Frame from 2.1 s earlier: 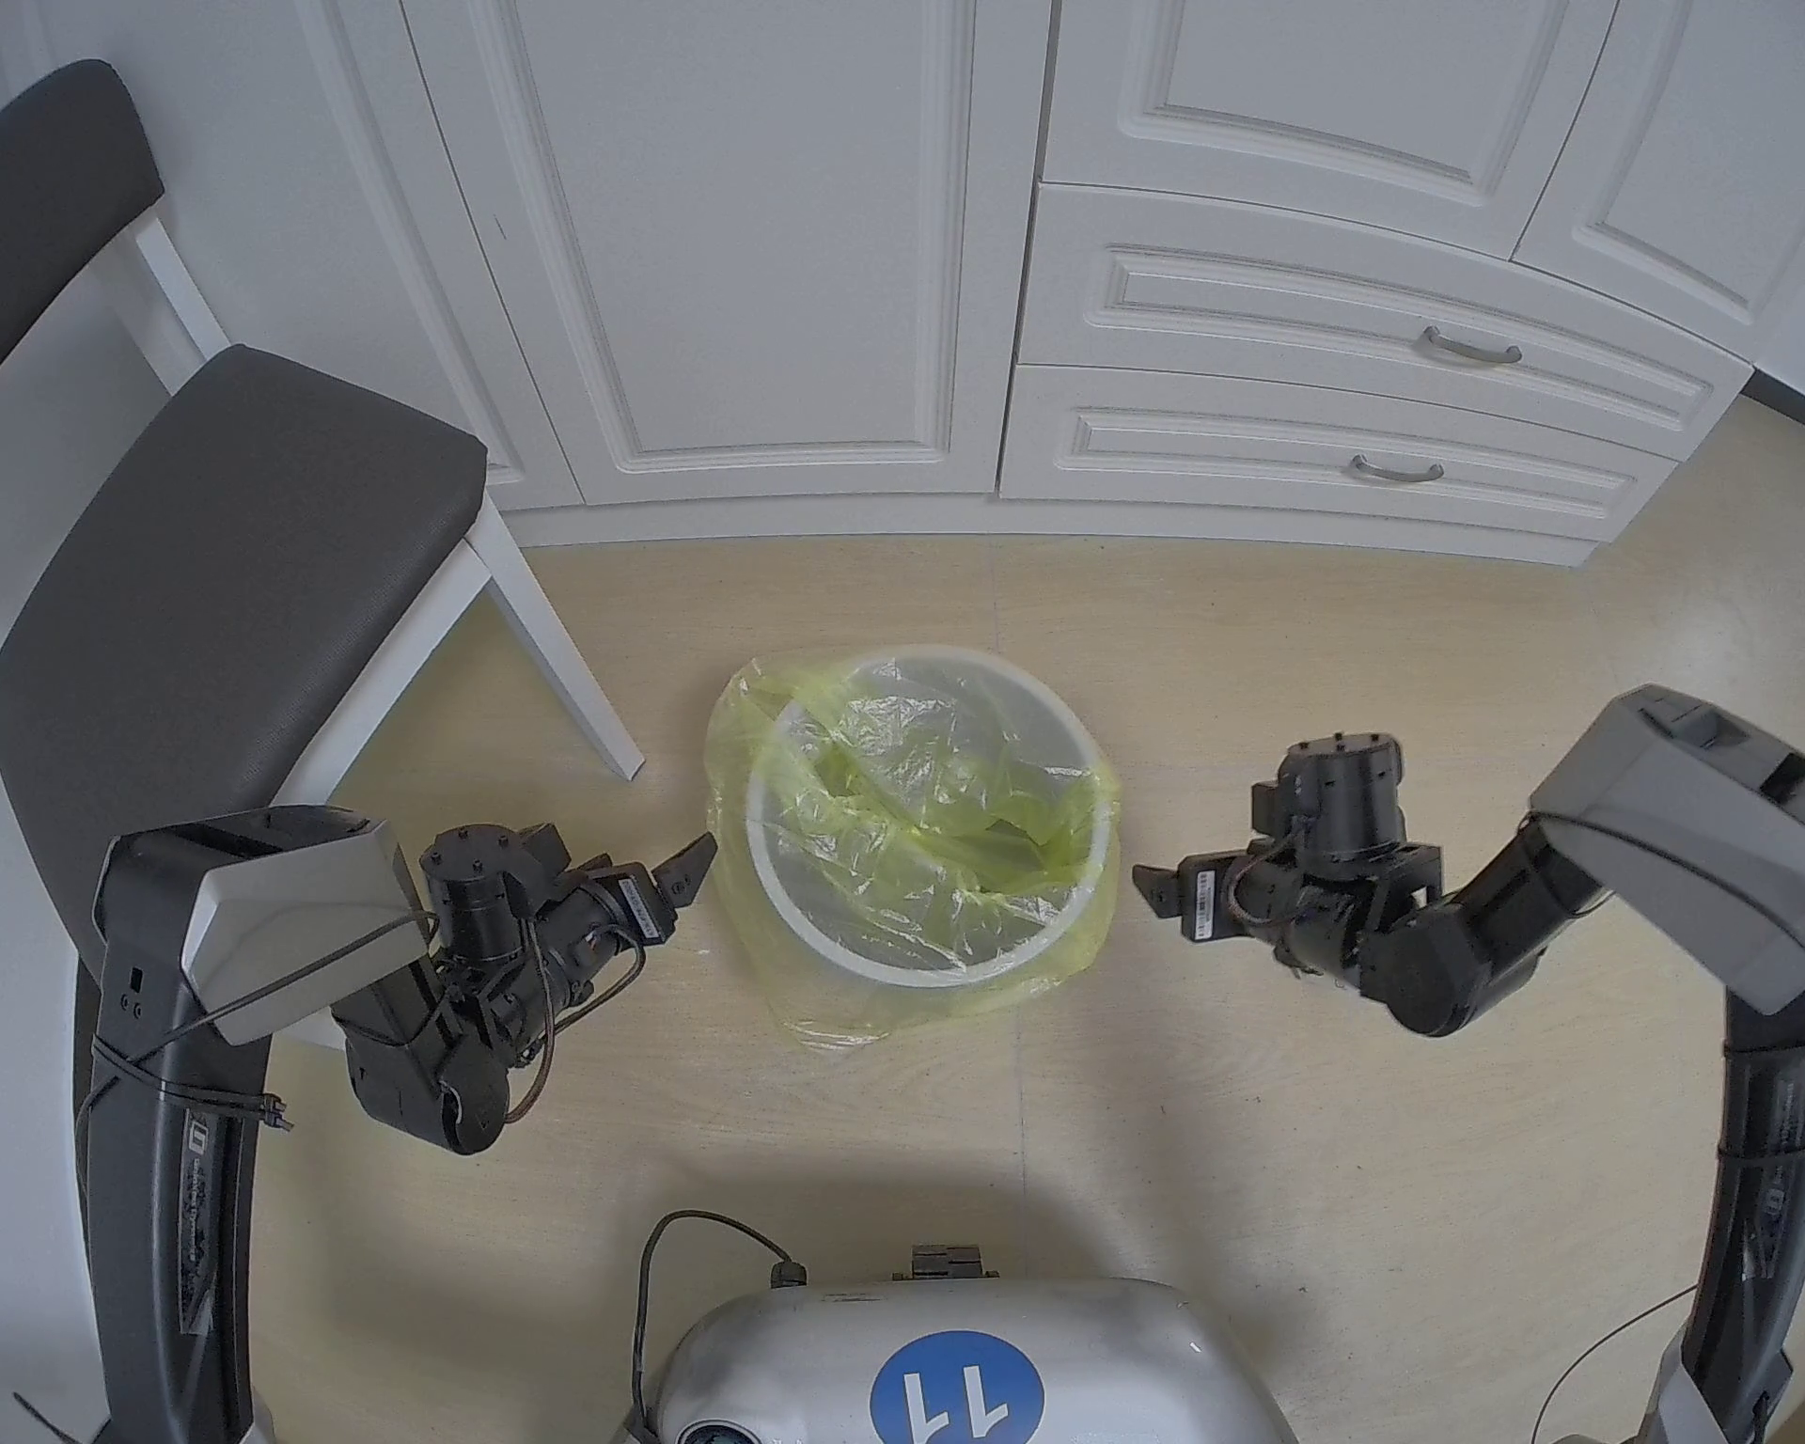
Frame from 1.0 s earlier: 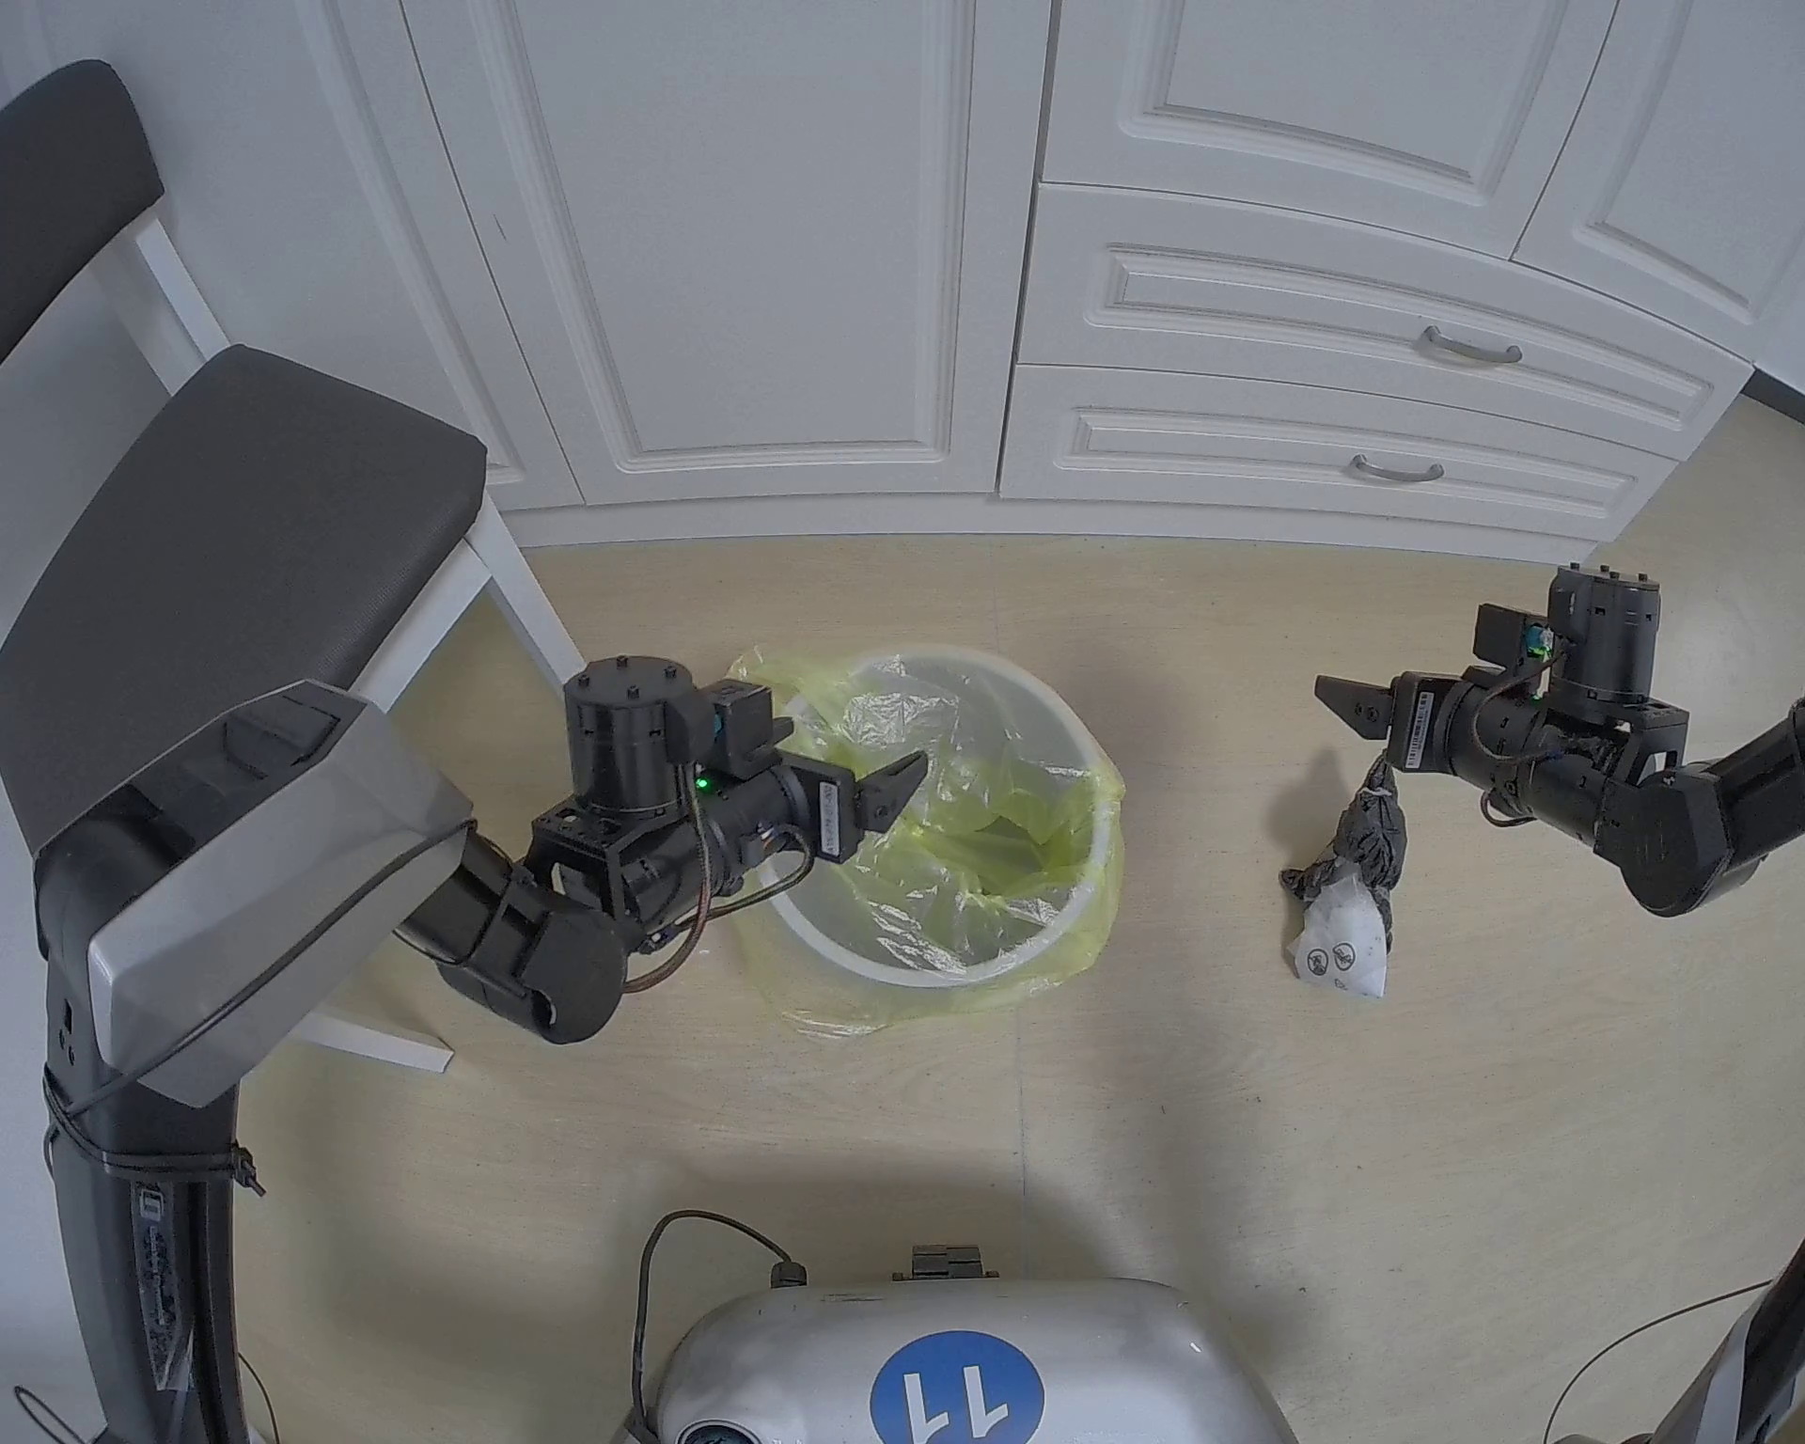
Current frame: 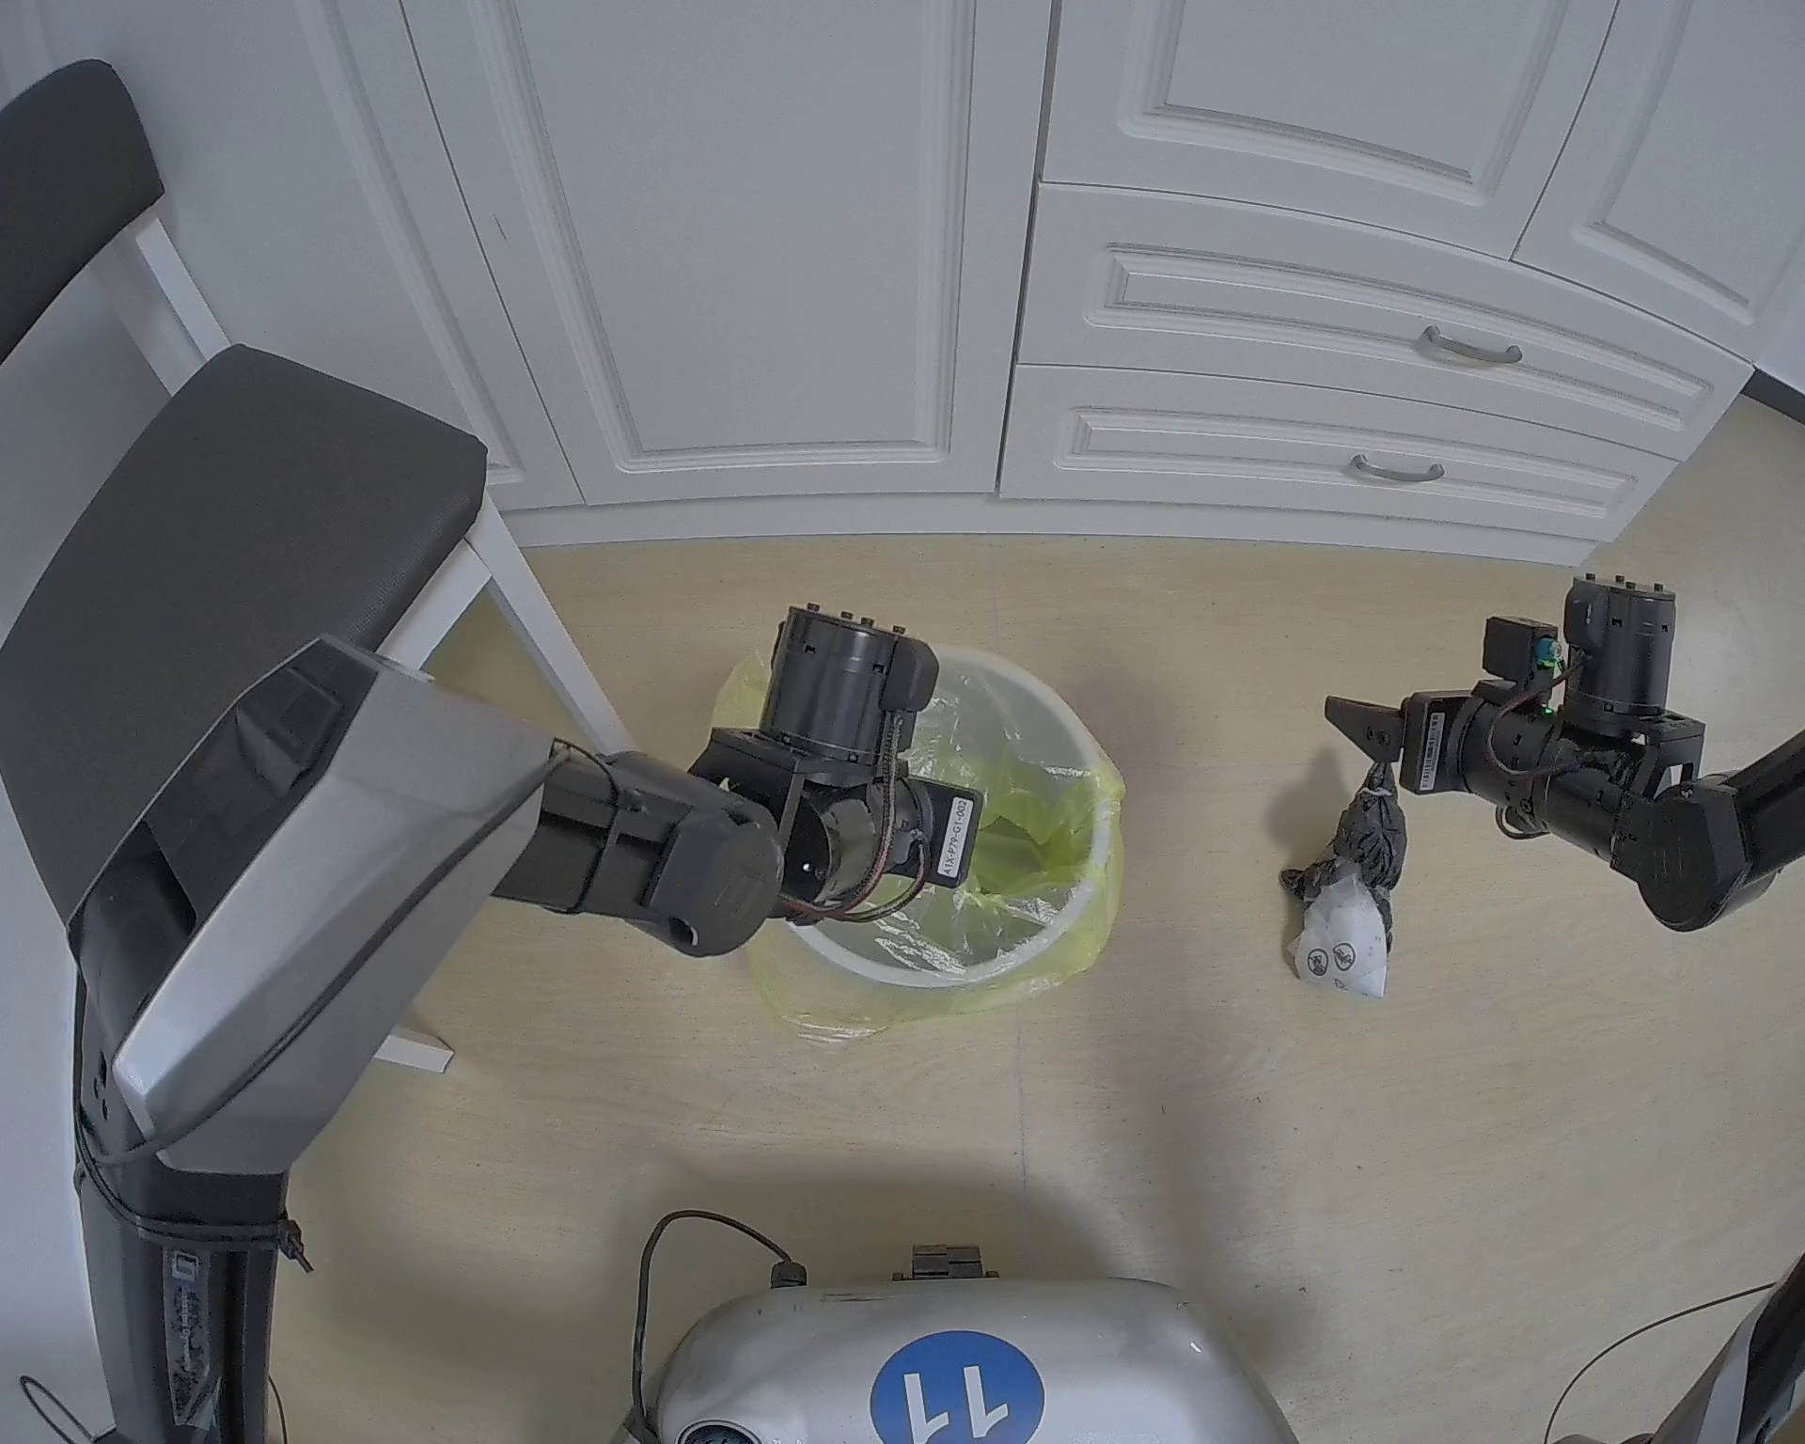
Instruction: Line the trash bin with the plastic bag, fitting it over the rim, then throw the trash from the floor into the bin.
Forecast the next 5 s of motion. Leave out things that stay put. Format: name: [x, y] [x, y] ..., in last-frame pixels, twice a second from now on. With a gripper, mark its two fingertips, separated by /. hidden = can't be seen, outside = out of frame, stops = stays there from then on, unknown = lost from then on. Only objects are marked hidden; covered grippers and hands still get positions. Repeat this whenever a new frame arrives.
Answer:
robot's left gripper: [920, 801]/[927, 803] [873, 824]/[881, 826] [889, 778]/[896, 780] [901, 673]/[908, 674] [923, 681]/[931, 682] [921, 782]/[928, 783] [904, 881]/[912, 883] [918, 930]/[925, 932] [902, 797]/[910, 799] [841, 775]/[855, 779] [457, 738]/[655, 797]
robot's right gripper: [1332, 714]/[1440, 708] [1343, 751]/[1451, 732] [1350, 753]/[1457, 735] [1342, 743]/[1449, 725] [1348, 734]/[1454, 718] [1365, 731]/[1467, 713] [1393, 718]/[1492, 702] [1403, 721]/[1500, 702] [1405, 721]/[1501, 703] [1410, 720]/[1507, 702] [1443, 737]/[1541, 708]

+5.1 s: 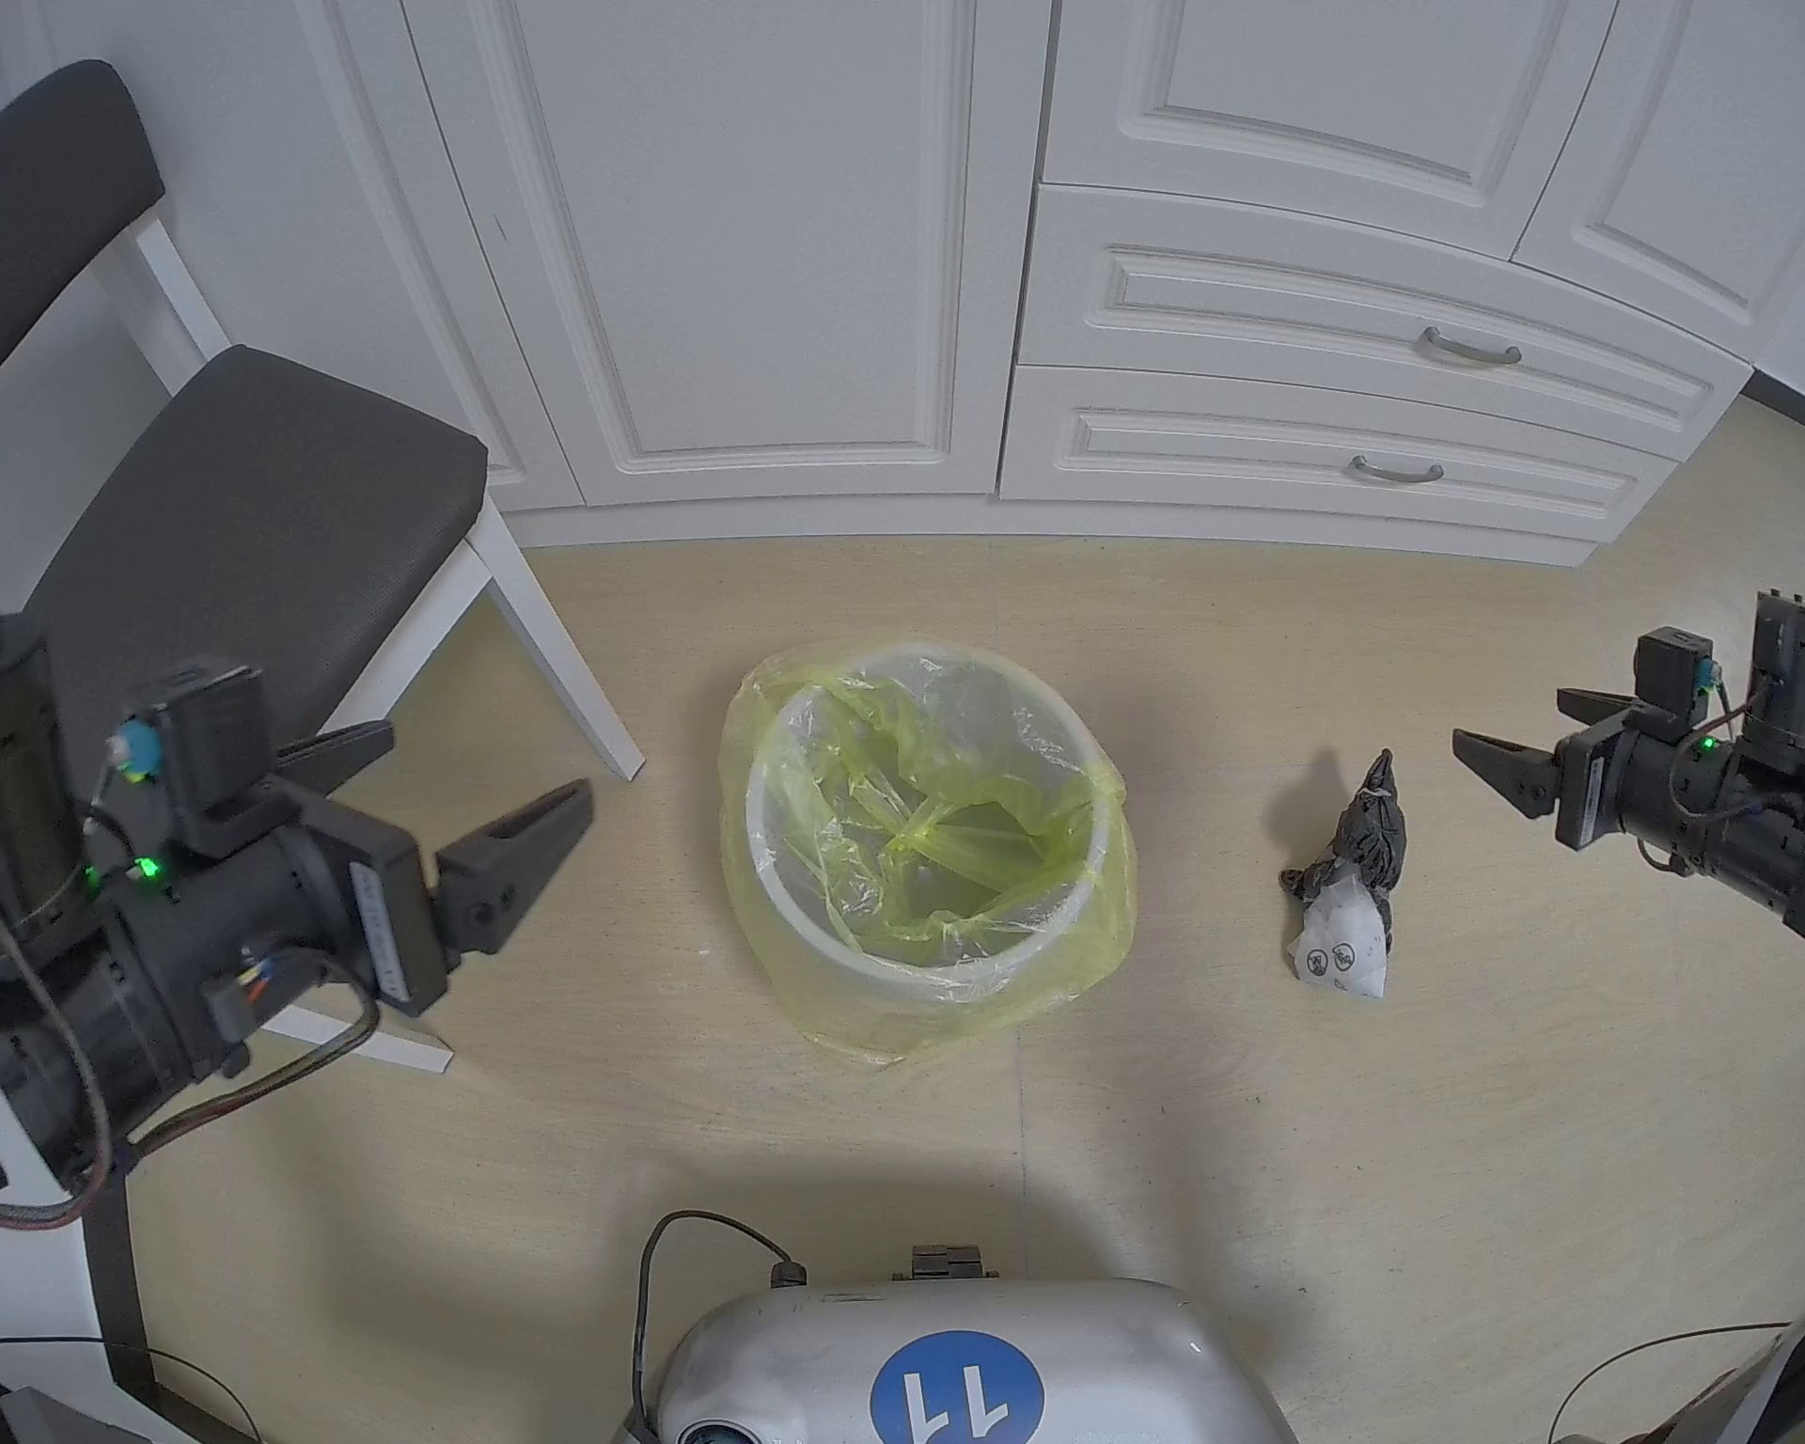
robot's left gripper: [391, 740]/[582, 797] [152, 727]/[300, 766] [52, 689]/[187, 712] [58, 699]/[194, 728] [70, 704]/[208, 739] [87, 705]/[225, 748] [102, 712]/[242, 758] [107, 714]/[247, 760] [115, 717]/[257, 763] [160, 755]/[310, 808] [448, 791]/[580, 814]
robot's right gripper: [1459, 748]/[1558, 708] [1491, 804]/[1586, 741] [1408, 835]/[1495, 813] [1376, 906]/[1455, 914] [1358, 934]/[1436, 944] [1290, 788]/[1379, 812] [1136, 867]/[1232, 891] [1103, 860]/[1195, 889] [1086, 829]/[1171, 876] [1105, 858]/[1193, 897] [1265, 792]/[1352, 855]

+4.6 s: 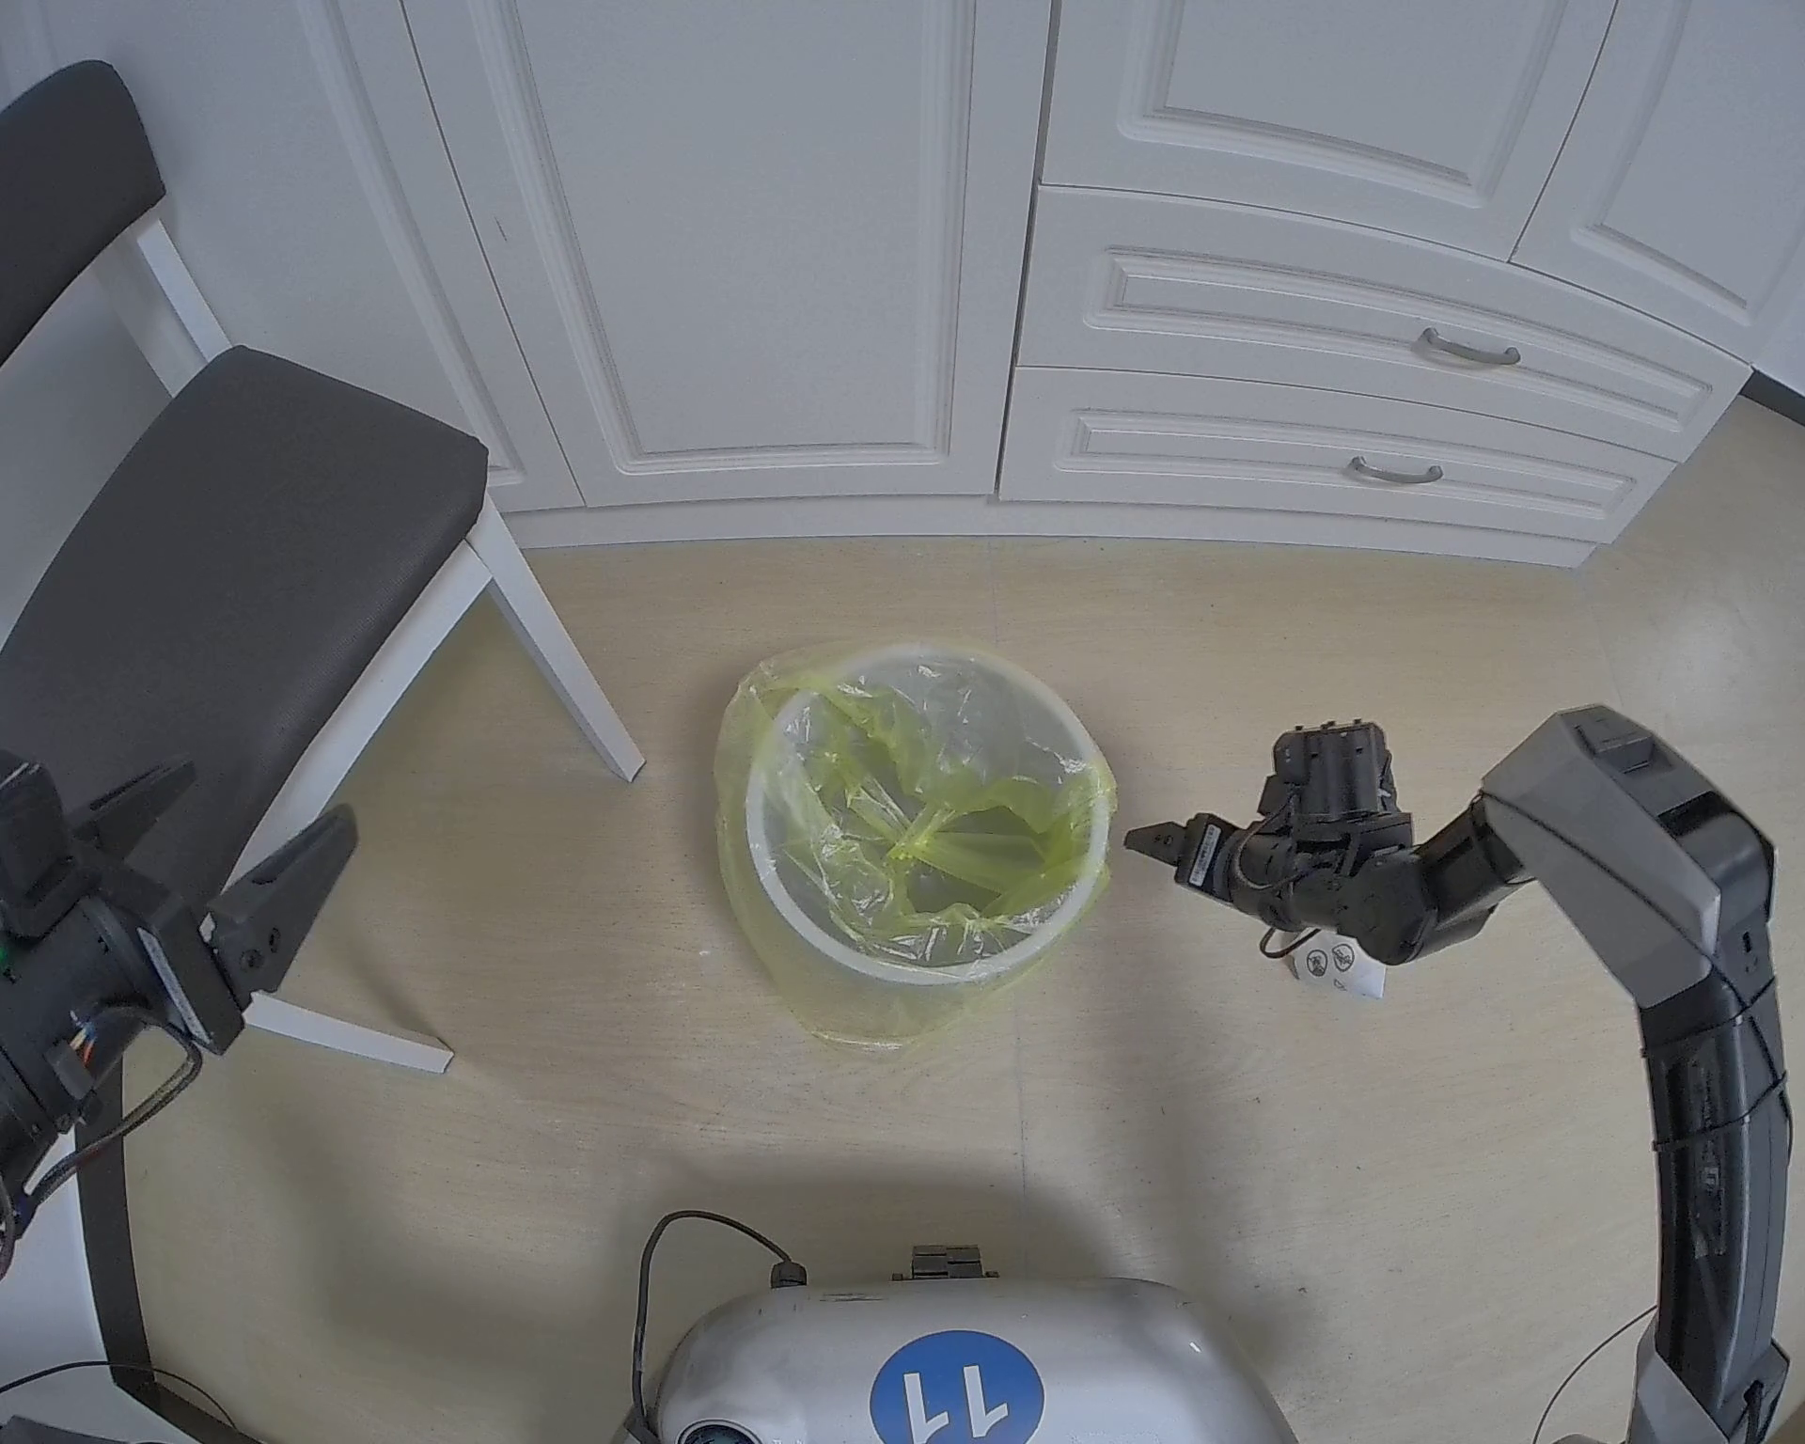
robot's left gripper: [192, 772]/[344, 820] [495, 792]/[624, 804] [594, 840]/[683, 808] [603, 848]/[673, 804] [675, 889]/[753, 861] [693, 900]/[783, 895] [627, 876]/[730, 893] [627, 730]/[739, 734] [602, 687]/[719, 685] [618, 667]/[738, 666] [656, 737]/[771, 740]
robot's right gripper: [1130, 850]/[1219, 889] [1292, 786]/[1378, 854] [1383, 769]/[1464, 853] [1418, 766]/[1496, 856] [1413, 764]/[1490, 853] [1399, 793]/[1475, 878] [1388, 816]/[1466, 897] [1379, 840]/[1458, 919] [1375, 849]/[1456, 926] [1364, 855]/[1446, 931] [1362, 866]/[1445, 941]

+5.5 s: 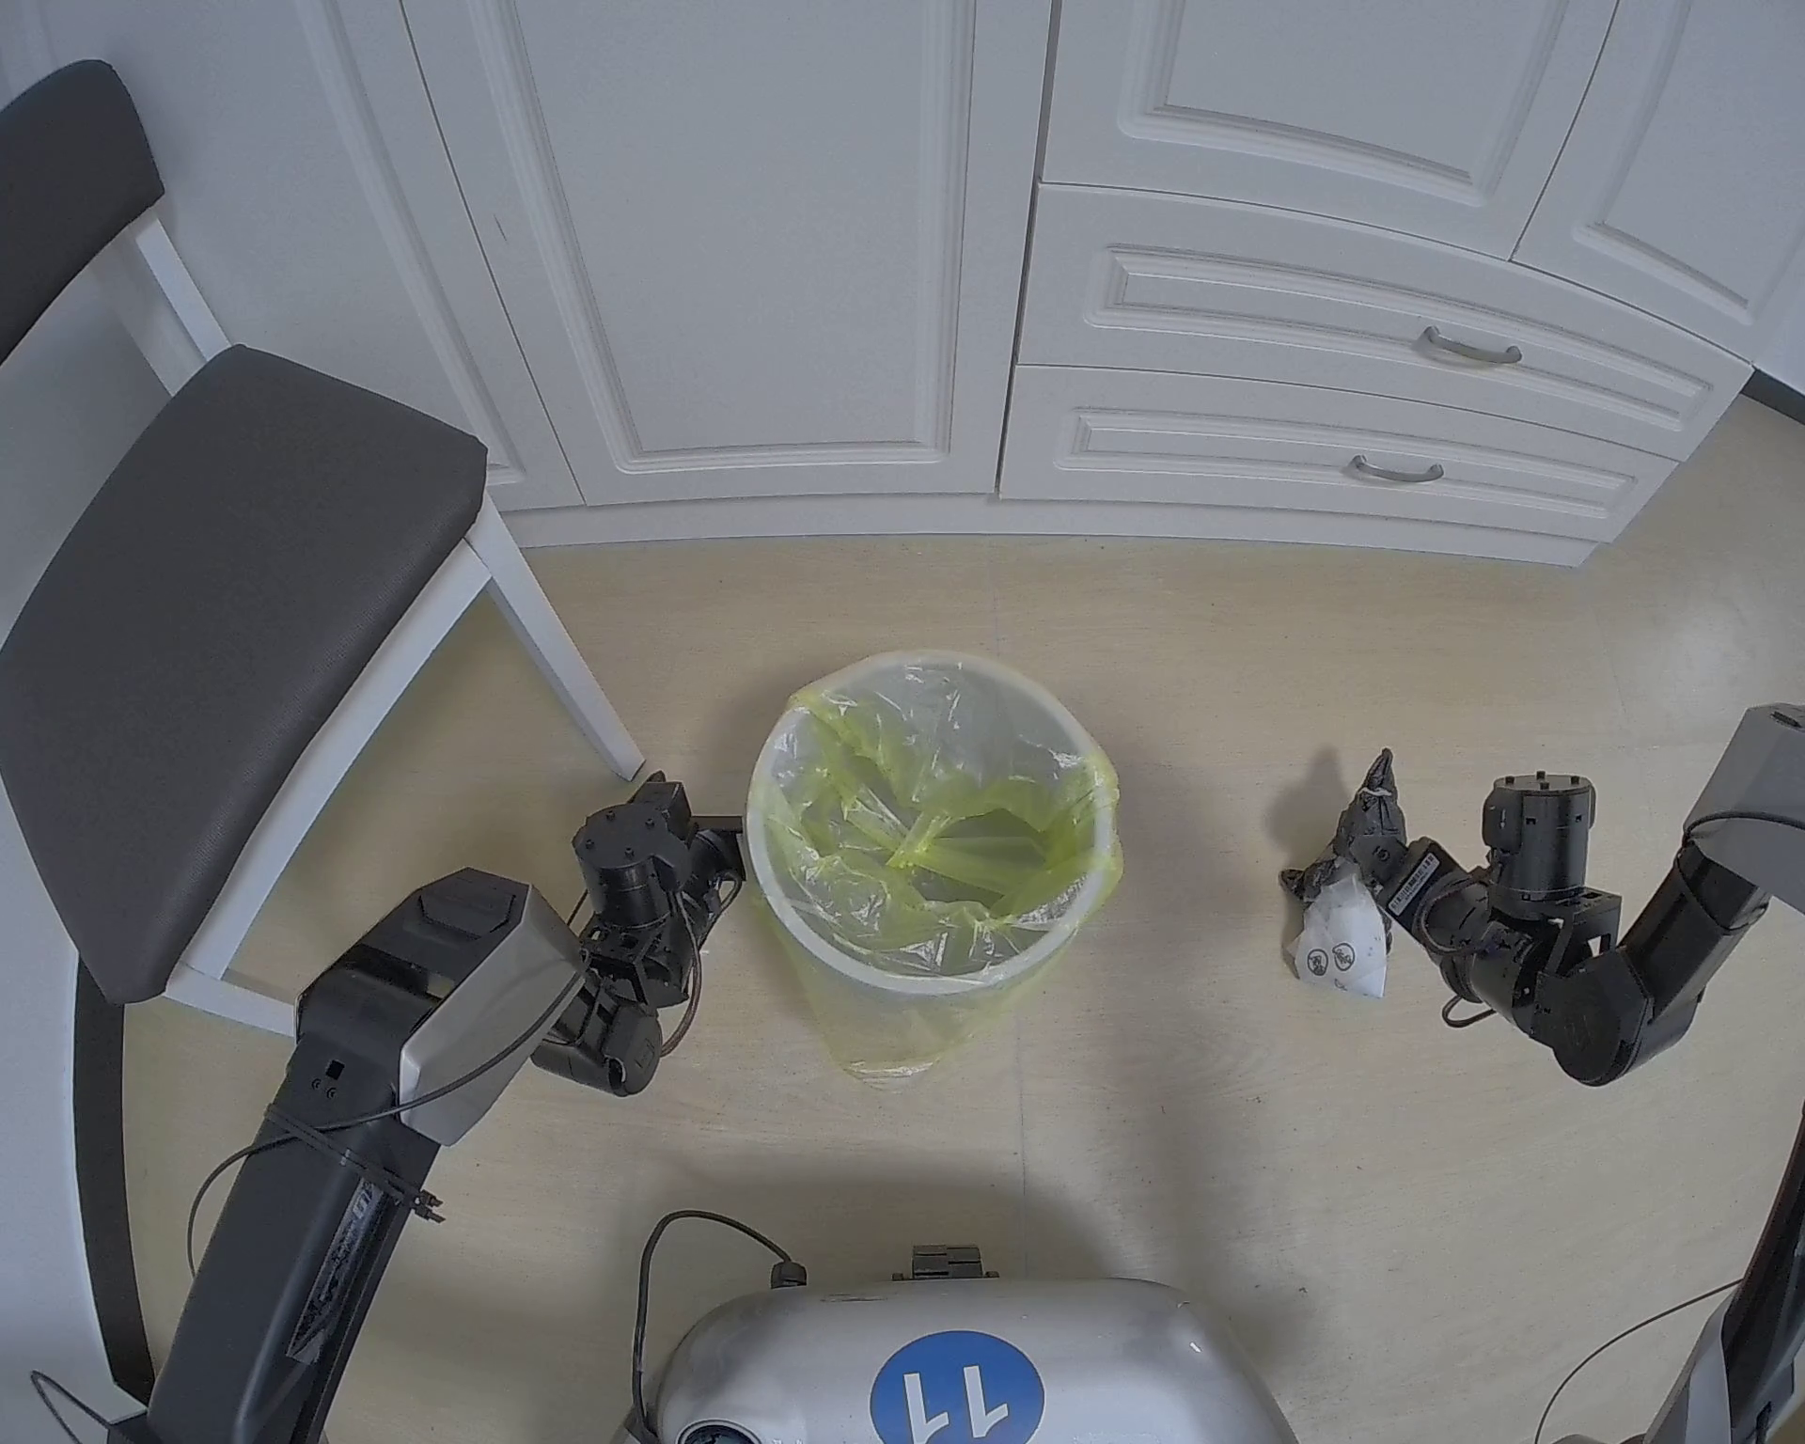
crumpled black and white wrapper: [1348, 886] [1348, 886] [1348, 886] [1348, 886] [1348, 886] [1348, 886] [1354, 892] [1363, 905] [1371, 903] [1388, 891] [1404, 879]
robot's left gripper: [664, 779]/[775, 778] [602, 764]/[719, 775] [540, 700]/[668, 715] [558, 624]/[709, 652] [457, 501]/[628, 533] [393, 424]/[568, 448] [373, 399]/[547, 414] [348, 382]/[516, 386] [348, 388]/[517, 393] [343, 390]/[511, 395] [320, 379]/[486, 380]
robot's right gripper: [1361, 855]/[1441, 931] [1353, 873]/[1436, 945] [1348, 870]/[1440, 931] [1338, 924]/[1455, 922] [1332, 914]/[1436, 899] [1346, 898]/[1432, 919] [1316, 862]/[1390, 907] [1307, 884]/[1379, 927] [1338, 922]/[1347, 927] [1348, 960]/[1359, 963] [1365, 916]/[1379, 914]

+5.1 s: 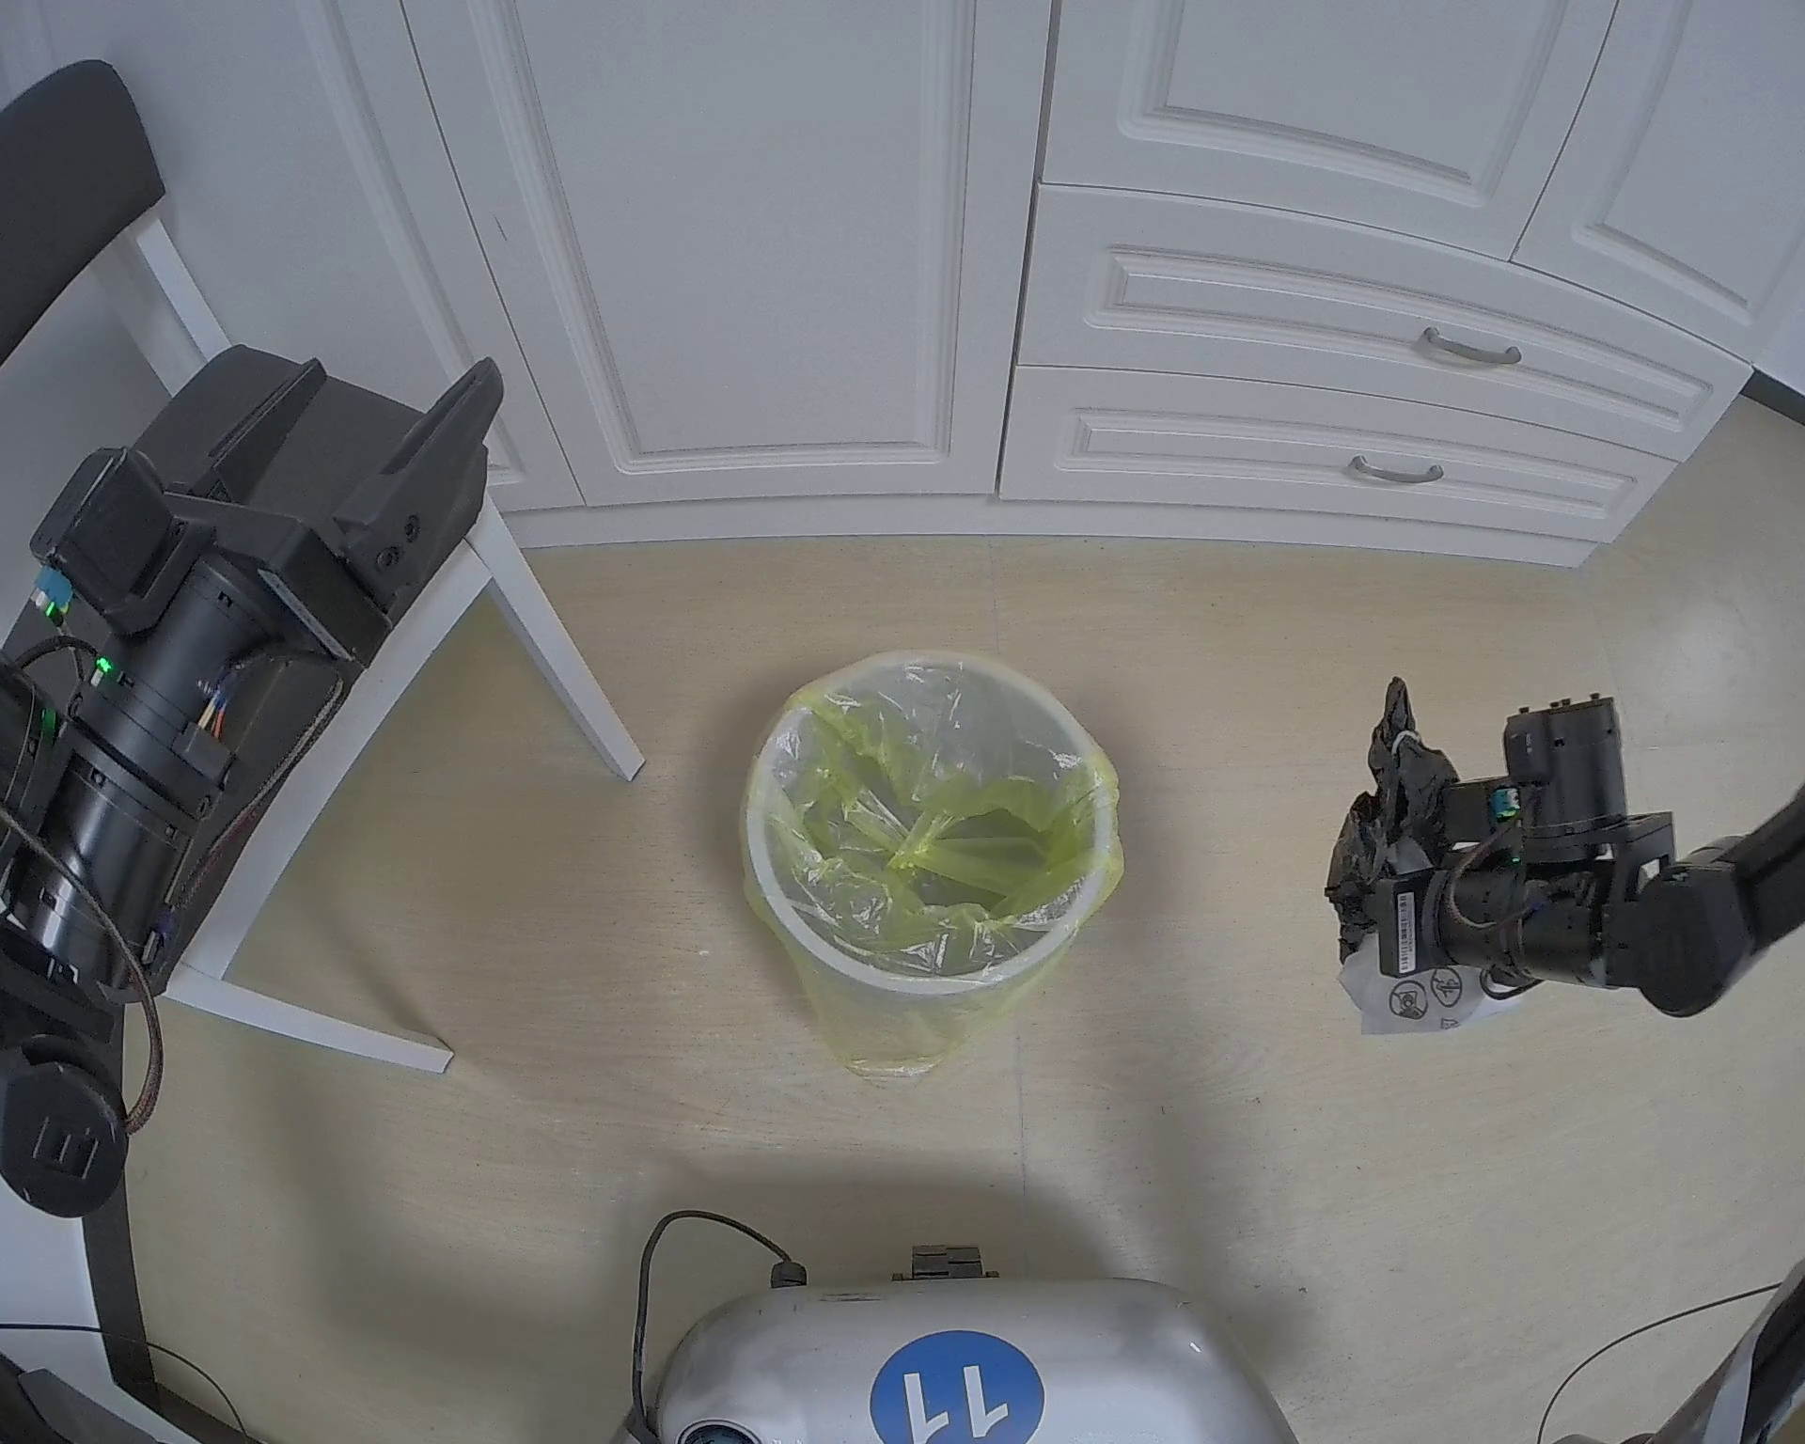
crumpled black and white wrapper: [1407, 877] [1340, 837] [1272, 796] [1204, 756] [1019, 720] [962, 716] [979, 748] [965, 756] [963, 760] stops
robot's left gripper: [316, 376]/[482, 376] [306, 362]/[471, 359] [314, 363]/[481, 362] [316, 369]/[483, 370] [317, 383]/[484, 387] [365, 422]/[542, 447] [379, 432]/[560, 465] [381, 434]/[563, 467] [391, 442]/[573, 480] stops
robot's right gripper: [1371, 911]/[1386, 908] [1367, 943]/[1384, 932] [1266, 893]/[1284, 882] [1120, 801]/[1140, 792] [920, 705]/[940, 701] [919, 708]/[936, 707] [934, 795]/[950, 792] [918, 763]/[934, 761] [929, 755]/[944, 753] [871, 768]/[999, 753] [877, 776]/[1006, 761]

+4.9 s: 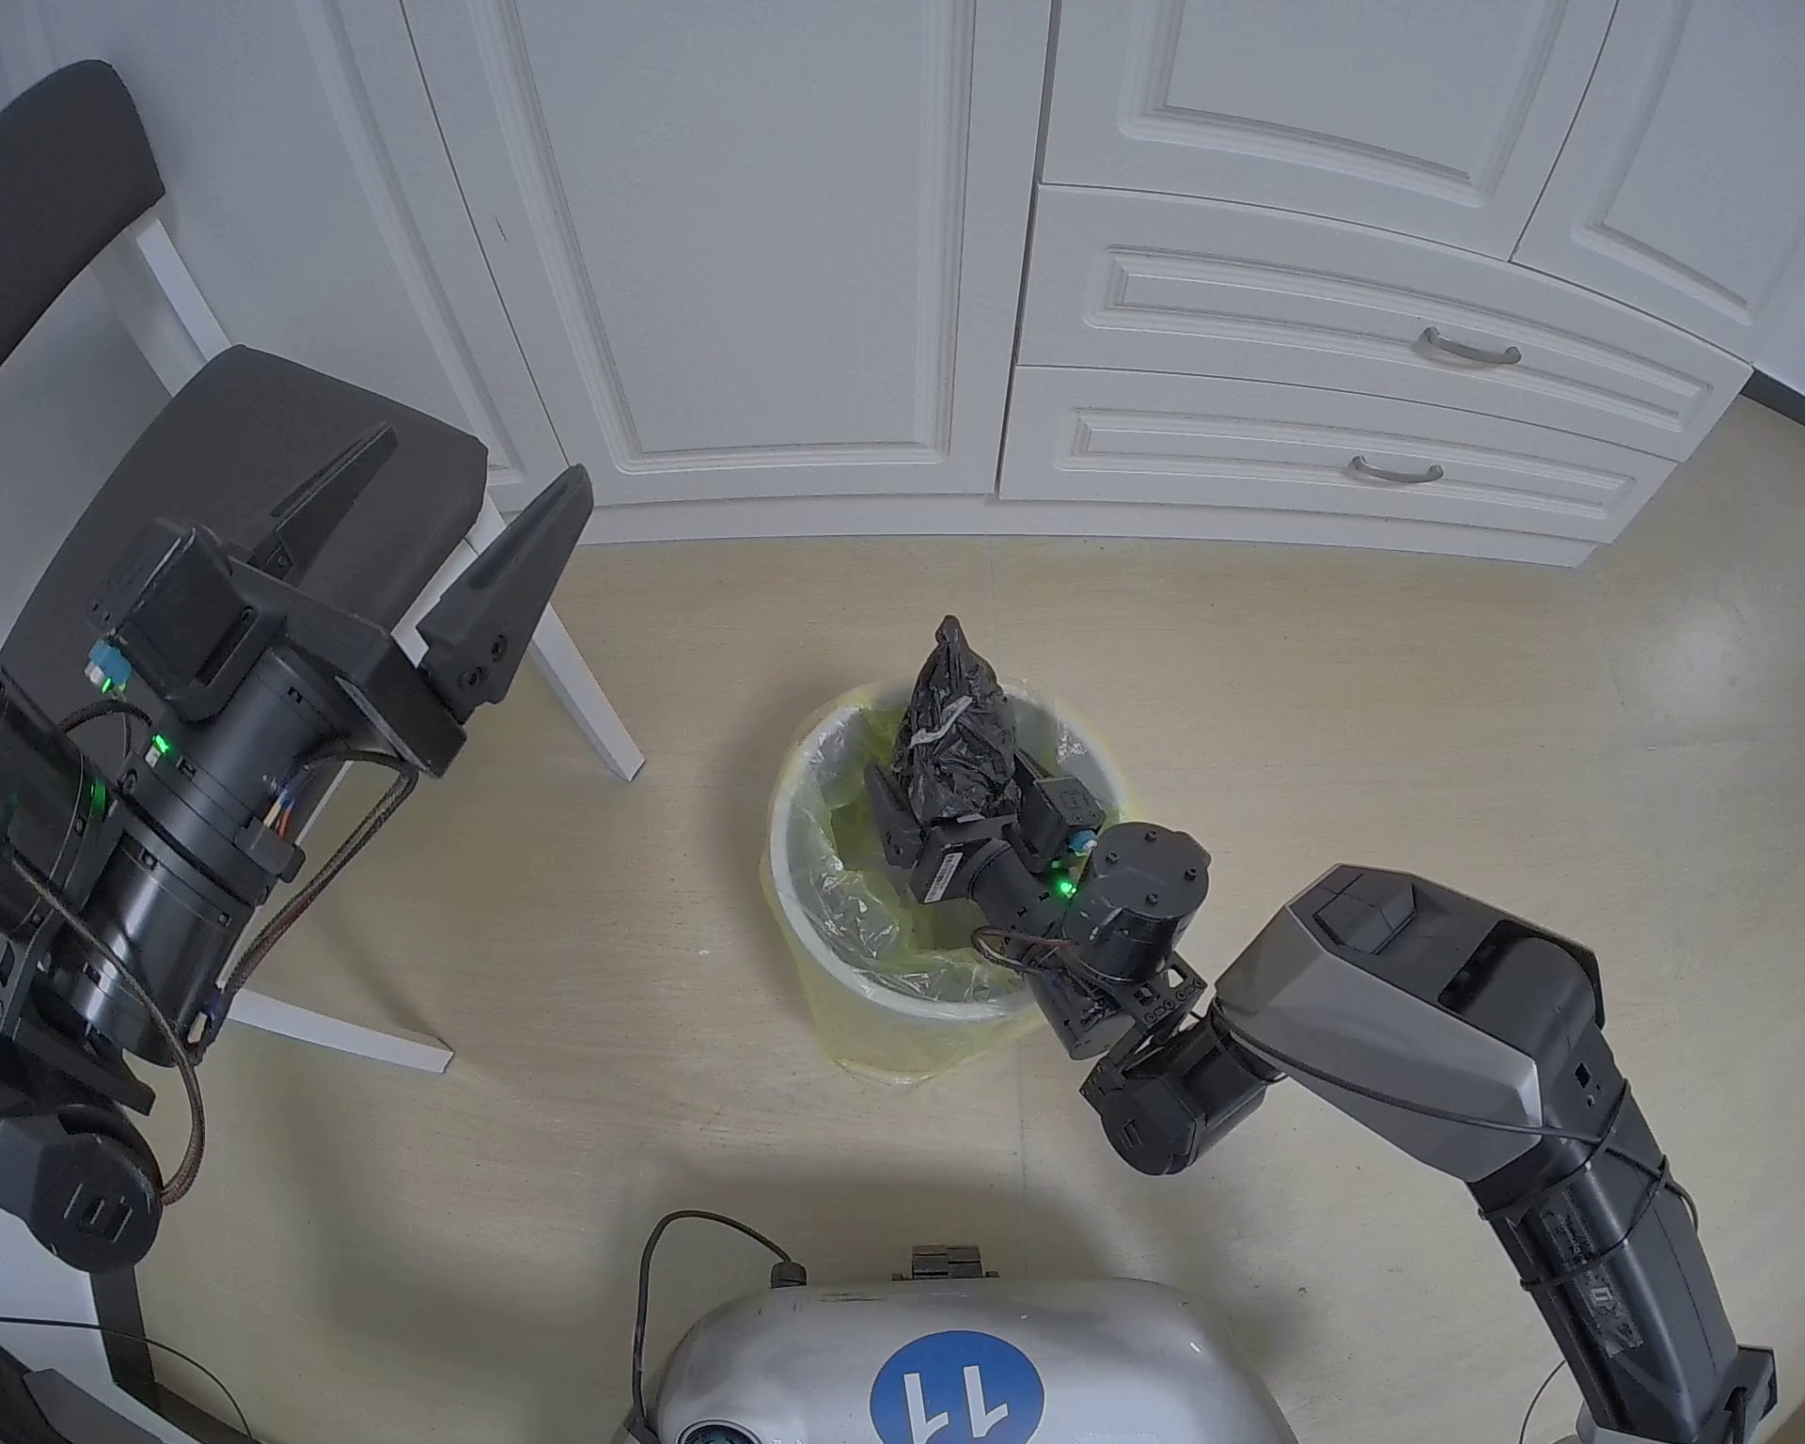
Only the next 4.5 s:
crumpled black and white wrapper: [959, 767] [979, 787] [981, 801] [935, 837] [918, 852] stops
robot's left gripper: [389, 441]/[573, 483] [395, 445]/[580, 489] [404, 452]/[591, 500] [414, 458]/[603, 508] [423, 464]/[613, 518] [430, 469]/[621, 529] [432, 470]/[624, 531] [421, 453]/[614, 511] [483, 515]/[682, 596] [447, 612]/[620, 689]
robot's right gripper: [873, 771]/[1002, 756] [899, 804]/[1030, 774] [907, 824]/[1034, 784] [879, 859]/[1004, 818] [966, 754]/[1093, 725] [1147, 811]/[1247, 766] [1120, 900]/[1216, 851] [1107, 912]/[1203, 878] [1136, 916]/[1229, 896] [1286, 836]/[1380, 827]

